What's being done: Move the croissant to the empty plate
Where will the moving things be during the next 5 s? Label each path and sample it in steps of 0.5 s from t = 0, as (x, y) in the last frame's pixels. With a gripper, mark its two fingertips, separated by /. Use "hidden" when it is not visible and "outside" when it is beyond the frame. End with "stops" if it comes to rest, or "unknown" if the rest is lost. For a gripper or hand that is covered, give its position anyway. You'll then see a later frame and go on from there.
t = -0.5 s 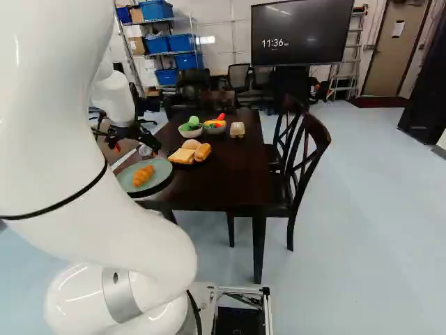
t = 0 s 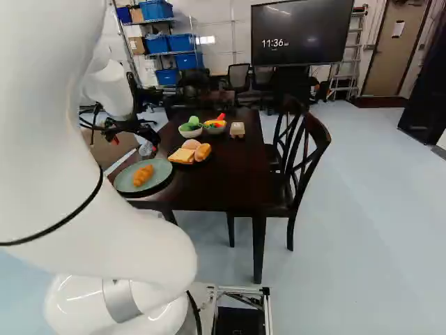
black gripper with orange fingertips: (118, 144)/(155, 150) (128, 143)/(164, 150) (138, 141)/(174, 150) (149, 140)/(185, 150) (163, 140)/(198, 151) (175, 140)/(209, 152) (182, 140)/(214, 152) (184, 141)/(215, 153) (187, 142)/(217, 155) (192, 143)/(222, 154) (196, 145)/(226, 156)

